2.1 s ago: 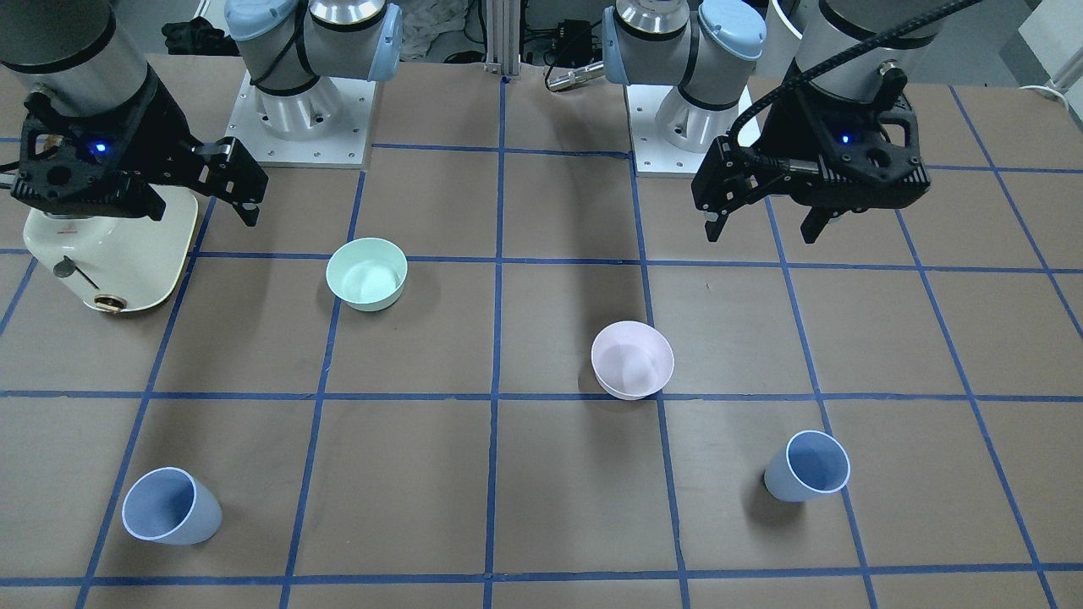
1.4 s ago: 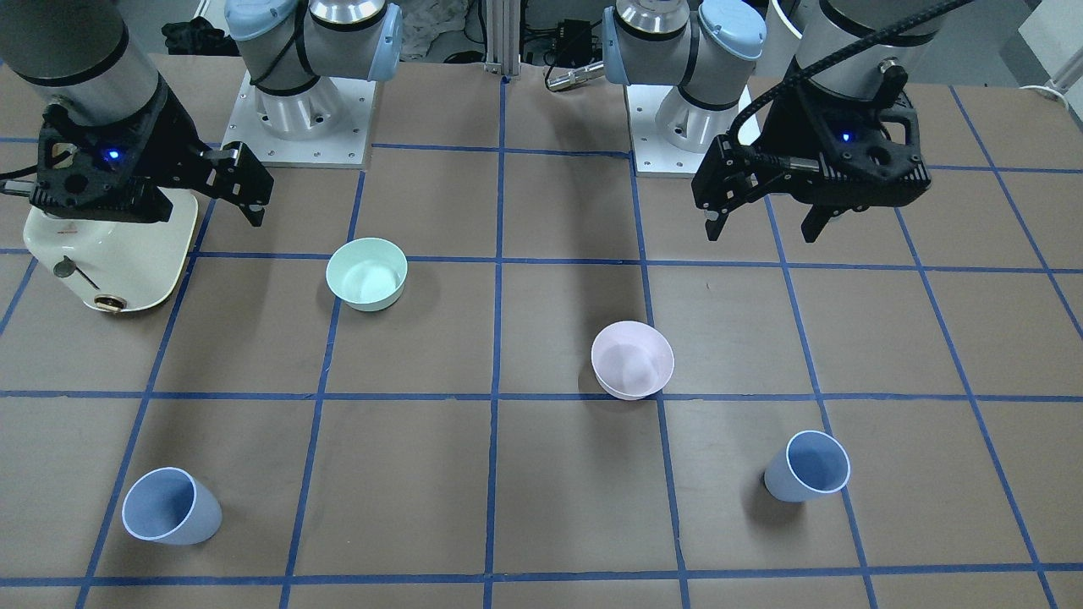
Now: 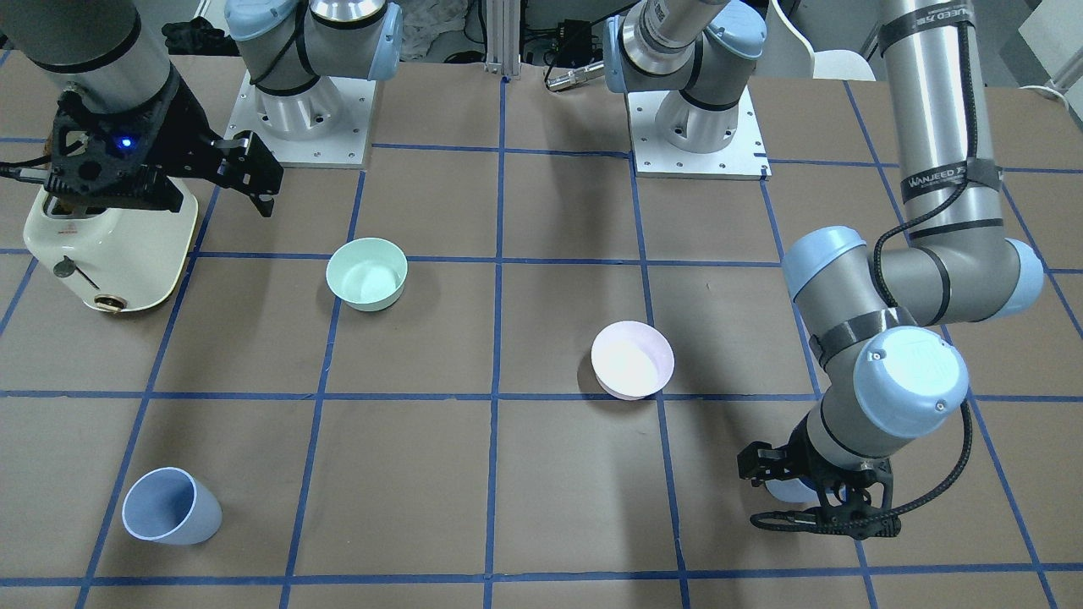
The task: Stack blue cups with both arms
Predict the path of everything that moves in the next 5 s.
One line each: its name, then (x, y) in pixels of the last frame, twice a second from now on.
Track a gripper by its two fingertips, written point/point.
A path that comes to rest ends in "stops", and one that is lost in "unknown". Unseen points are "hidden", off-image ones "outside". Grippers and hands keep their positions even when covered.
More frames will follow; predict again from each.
blue cup: (800, 470) hidden hidden hidden (530, 442) (499, 449) stops
blue cup: (171, 506) (171, 506) (171, 506) (171, 506) (171, 506) (171, 506) (171, 506) (169, 498) (171, 473) (210, 426) (346, 391)
robot's left gripper: (826, 482)/(754, 480) (816, 474)/(767, 473) (766, 478)/(762, 478) (641, 465)/(637, 465) (498, 441)/(495, 442) (469, 447)/(463, 447) (511, 409)/(456, 414) (599, 277)/(521, 280) (698, 223)/(621, 221) (770, 217)/(688, 213) (773, 221)/(691, 216)
robot's right gripper: (267, 212)/(184, 208) (268, 234)/(184, 230) (224, 338)/(141, 331) (137, 480)/(52, 468) (140, 529)/(63, 516) (153, 513)/(81, 500) (161, 504)/(93, 491) (142, 499)/(125, 496) (131, 470)/(128, 469) (168, 414)/(165, 413) (313, 374)/(310, 373)

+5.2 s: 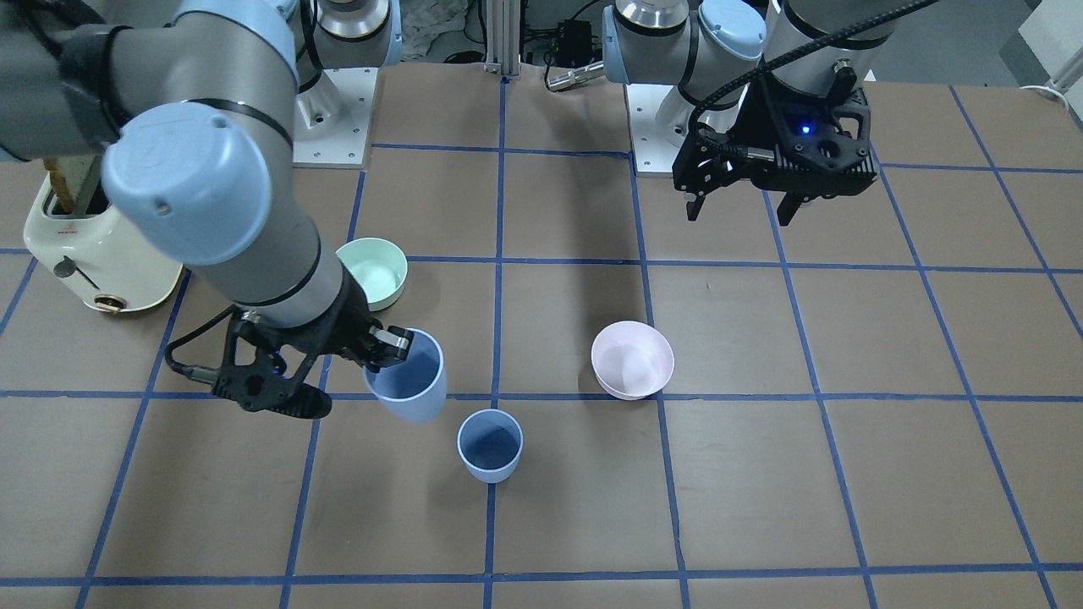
blue cup: (408, 376) (461, 364) (491, 375) (491, 402) (479, 420) (480, 422) (481, 425) (484, 429) stops
robot's right gripper: (373, 363)/(369, 362) (435, 348)/(431, 347) (463, 345)/(460, 345) (464, 389)/(460, 388) (445, 404)/(442, 403) (450, 407)/(447, 406) (450, 407)/(447, 406) (466, 417)/(421, 404) (427, 410)/(350, 392) (323, 336)/(236, 324) (285, 301)/(194, 290)

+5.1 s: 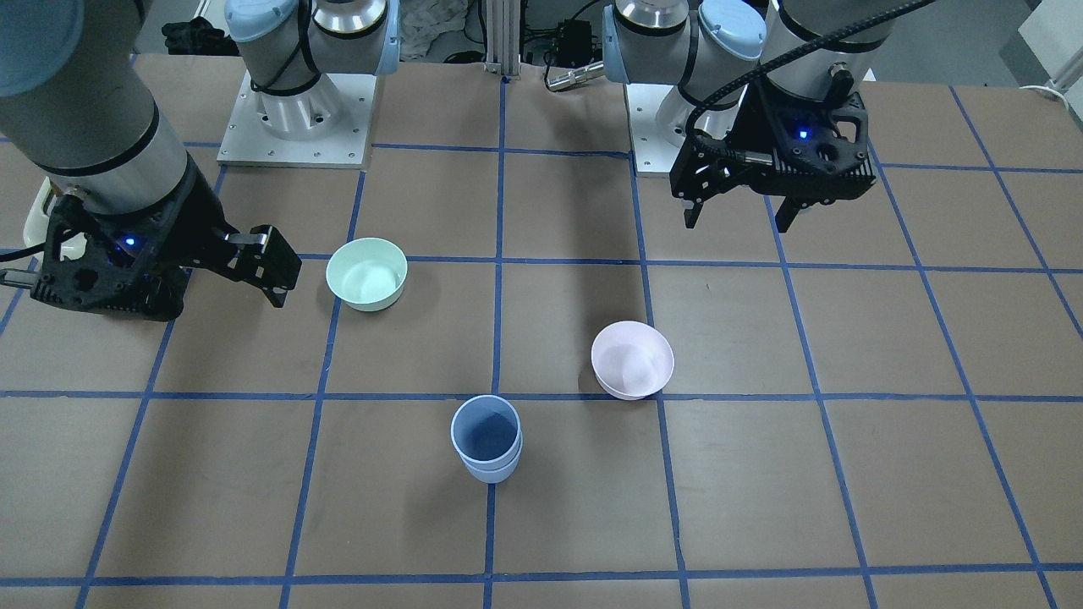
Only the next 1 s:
robot's right gripper: (280, 299)/(190, 288) (276, 266)/(188, 256) (280, 257)/(193, 247)

